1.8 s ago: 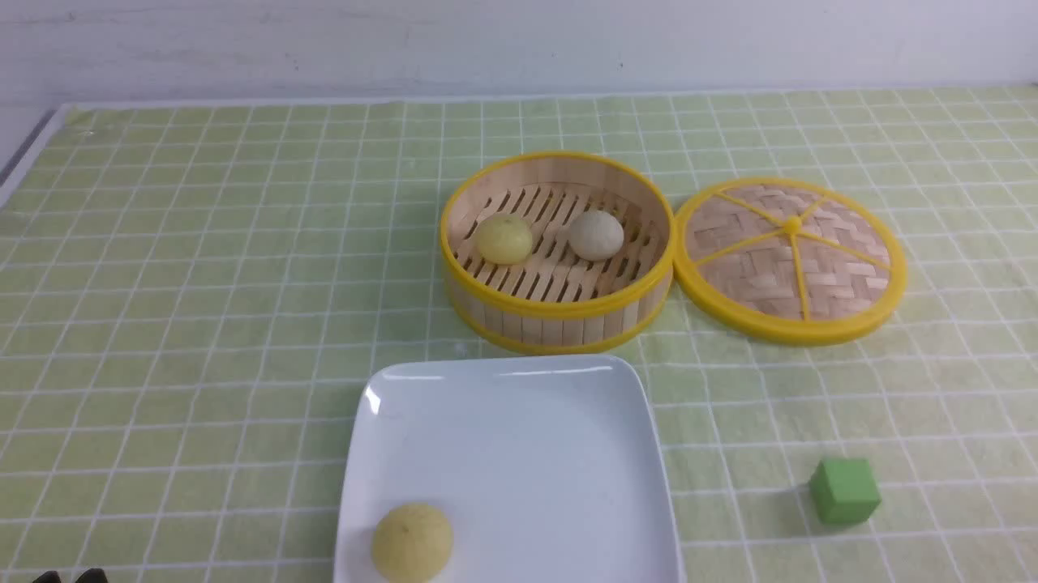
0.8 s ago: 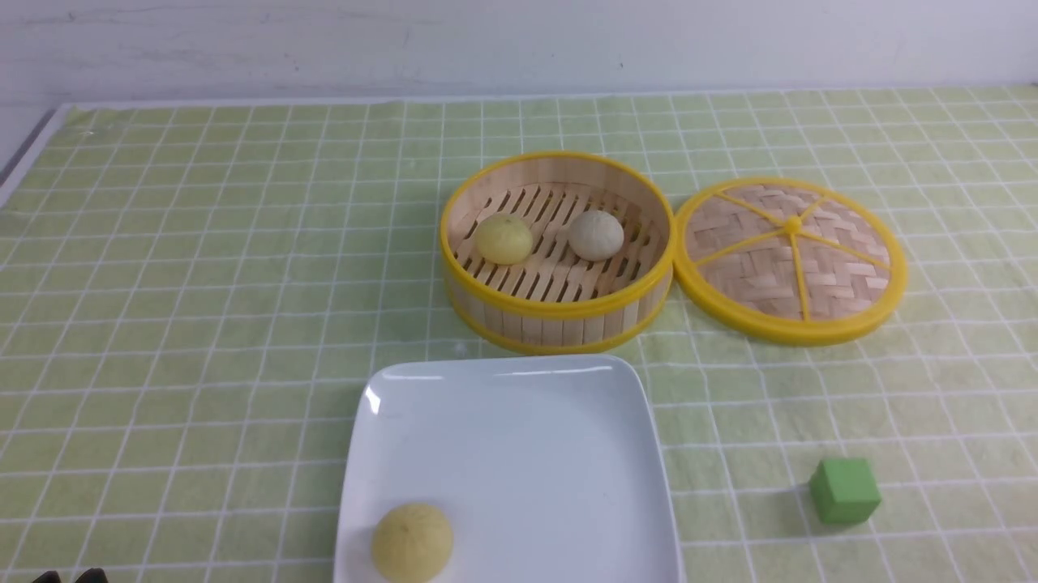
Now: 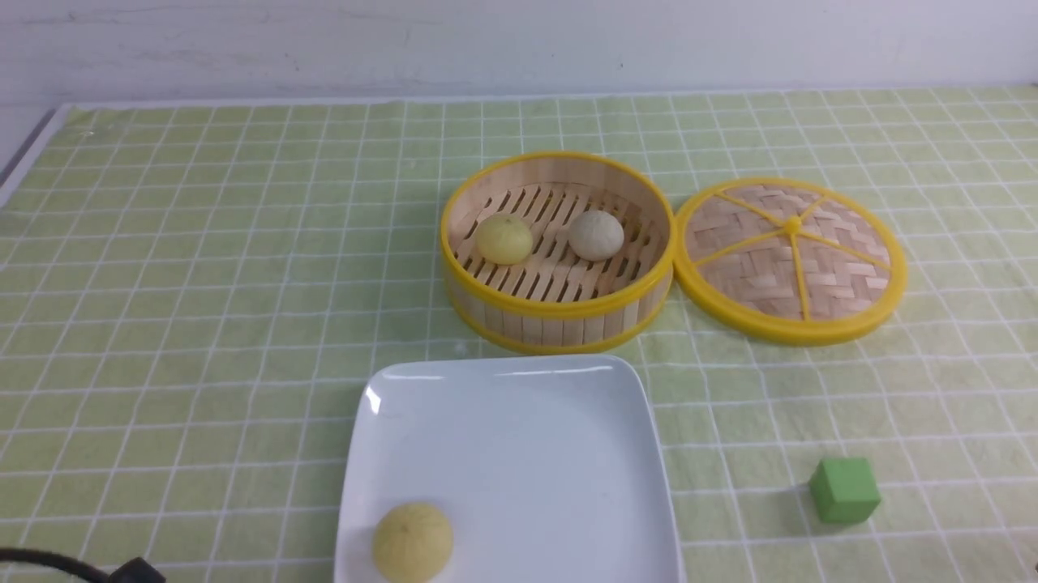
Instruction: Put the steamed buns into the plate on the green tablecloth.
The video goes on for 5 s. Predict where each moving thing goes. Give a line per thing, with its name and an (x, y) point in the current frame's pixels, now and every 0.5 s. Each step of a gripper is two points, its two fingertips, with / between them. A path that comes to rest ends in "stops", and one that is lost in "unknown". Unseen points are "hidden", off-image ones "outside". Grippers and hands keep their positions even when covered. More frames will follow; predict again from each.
white steamed bun: (595, 235) (595, 235) (595, 235) (595, 235) (595, 235) (616, 248) (591, 445) (592, 492) stops
robot's left gripper: outside/(136, 581) (90, 528)/(97, 509) outside outside outside outside/(202, 581) outside outside (178, 544)/(205, 533) (341, 285)/(342, 285) (478, 224)/(518, 217)
robot's right gripper: outside outside outside (702, 382)/(717, 379) (591, 218)/(628, 208) (618, 235)/(621, 234) (617, 418)/(621, 417) (555, 453)/(614, 431) (793, 298)/(820, 285) (963, 466)/(964, 466) (947, 477)/(949, 477)

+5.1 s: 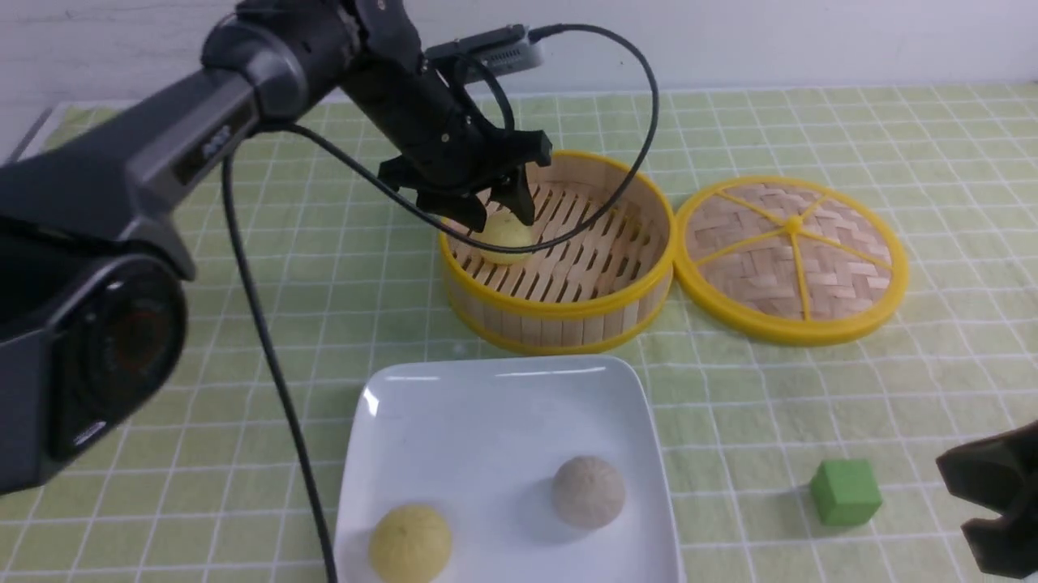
yellow steamed bun: (504, 238) (495, 237) (480, 204) (464, 281) (479, 417) (485, 448) stops
robot's left gripper: (486, 223)/(530, 217) (474, 221)/(514, 221) (482, 219)/(485, 219) (431, 129)/(434, 129) (471, 426)/(498, 431) (473, 371)/(534, 378) (484, 369)/(529, 375) (500, 370)/(515, 372) (501, 382)/(501, 382) (498, 361)/(498, 361) (439, 246)/(439, 246)
robot's right gripper: (945, 475)/(947, 473) (937, 461)/(940, 460) (935, 461)/(939, 458) (935, 463)/(942, 460) (948, 478)/(958, 473) outside outside outside outside outside outside

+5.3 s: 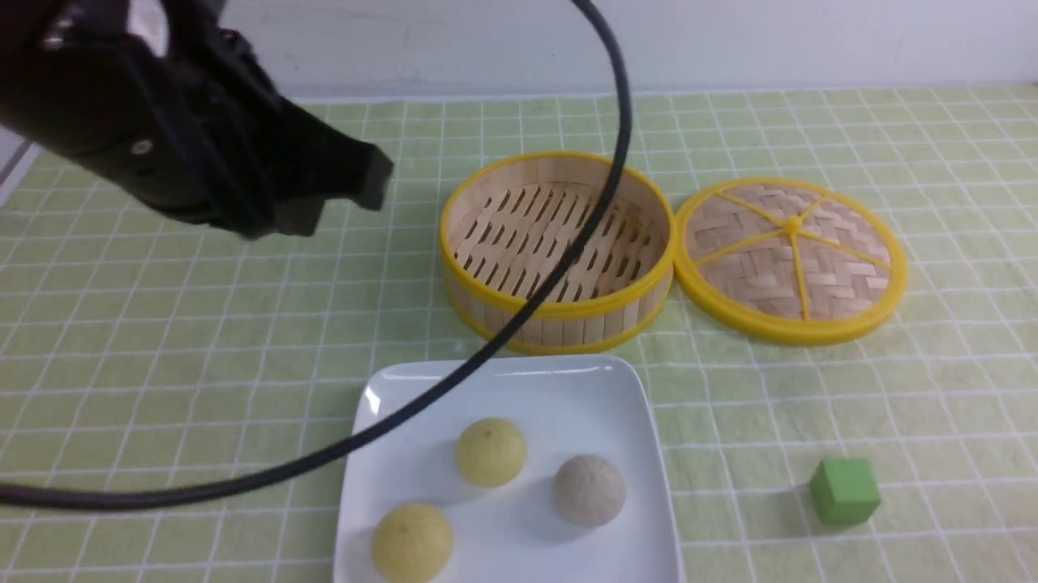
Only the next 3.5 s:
robot's left gripper: (308, 212)/(309, 212) (201, 463)/(202, 463) (252, 495)/(254, 496) (246, 523)/(251, 526) (26, 568)/(35, 568) outside stops

